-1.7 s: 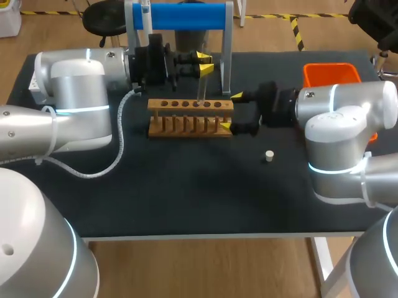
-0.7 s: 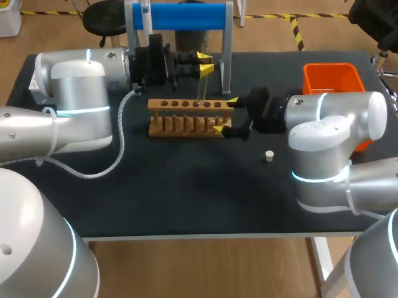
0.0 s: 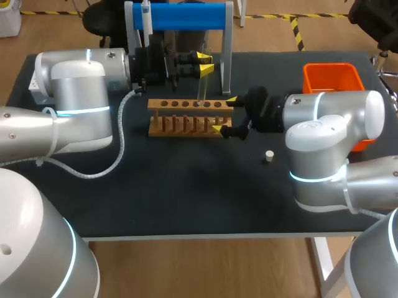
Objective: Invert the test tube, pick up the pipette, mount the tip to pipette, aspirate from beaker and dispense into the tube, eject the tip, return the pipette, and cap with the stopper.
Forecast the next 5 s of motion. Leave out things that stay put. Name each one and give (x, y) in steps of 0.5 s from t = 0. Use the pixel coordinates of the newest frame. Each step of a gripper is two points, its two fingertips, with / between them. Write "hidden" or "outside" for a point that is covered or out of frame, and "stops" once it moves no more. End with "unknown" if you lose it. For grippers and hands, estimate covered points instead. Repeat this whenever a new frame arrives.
clear glass test tube: (203, 73) (203, 73) (203, 73) (203, 73) (200, 74) (199, 75) (198, 76) (197, 77) stops
robot's left gripper: (212, 59)/(214, 65) (212, 59)/(214, 65) (212, 60)/(214, 65) (211, 60)/(213, 65) (208, 59)/(210, 64) (207, 59)/(208, 63) (206, 60)/(208, 65) (205, 62)/(206, 67) stops

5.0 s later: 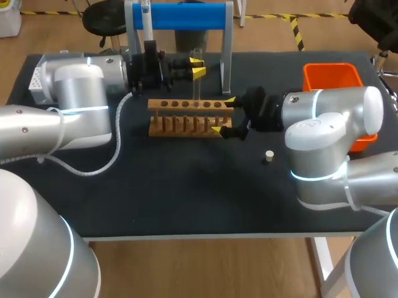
clear glass test tube: (197, 79) (197, 81) (196, 82) (195, 84) (195, 85) (195, 88) (195, 91) (195, 94) stops
robot's left gripper: (204, 64)/(205, 68) (204, 67)/(205, 71) (203, 71)/(204, 75) (203, 71)/(204, 75) (203, 73)/(204, 78) (201, 75)/(203, 79) (201, 77)/(202, 82) (201, 80)/(202, 84) (200, 71)/(203, 84) (181, 60)/(188, 80) (147, 80)/(159, 100)

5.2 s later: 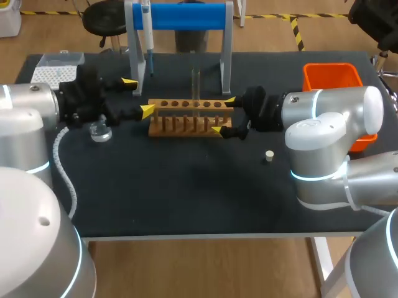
robot's left gripper: (139, 85)/(153, 105) (113, 84)/(134, 102) (41, 85)/(71, 96) (30, 80)/(60, 89) (32, 73)/(60, 80) (38, 72)/(65, 78) (41, 70)/(67, 76) stops

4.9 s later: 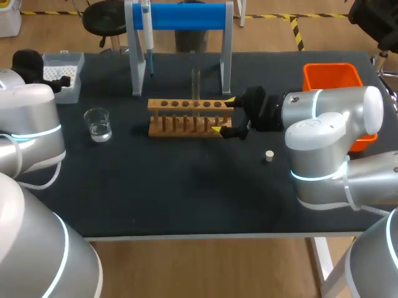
robot's left gripper: (42, 71)/(68, 77) (45, 72)/(71, 77) (47, 71)/(73, 77) (50, 71)/(70, 75) stops

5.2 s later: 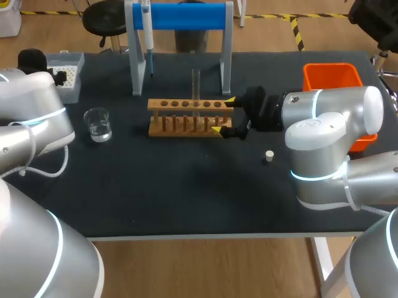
robot's left gripper: (53, 70)/(65, 72) (55, 70)/(64, 72) (59, 71)/(61, 71) (59, 71)/(61, 71) (58, 69)/(60, 70) (58, 68)/(59, 69) (57, 67)/(59, 67) (56, 65)/(58, 66) (56, 63)/(58, 64) (55, 61)/(57, 62) (53, 59)/(55, 60)

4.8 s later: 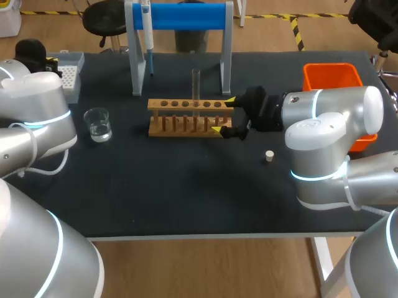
blue pipette tip: hidden hidden hidden (80, 53) (72, 55) (83, 63) (120, 72) (163, 79) (185, 85) (193, 89) (193, 89)
robot's left gripper: (54, 60)/(56, 61) (53, 58)/(55, 58) (54, 48)/(56, 49) (74, 39)/(76, 40) (72, 44)/(73, 46) (84, 51)/(85, 53) (126, 57)/(127, 59) (174, 64)/(175, 66) (197, 75)/(197, 77) stops

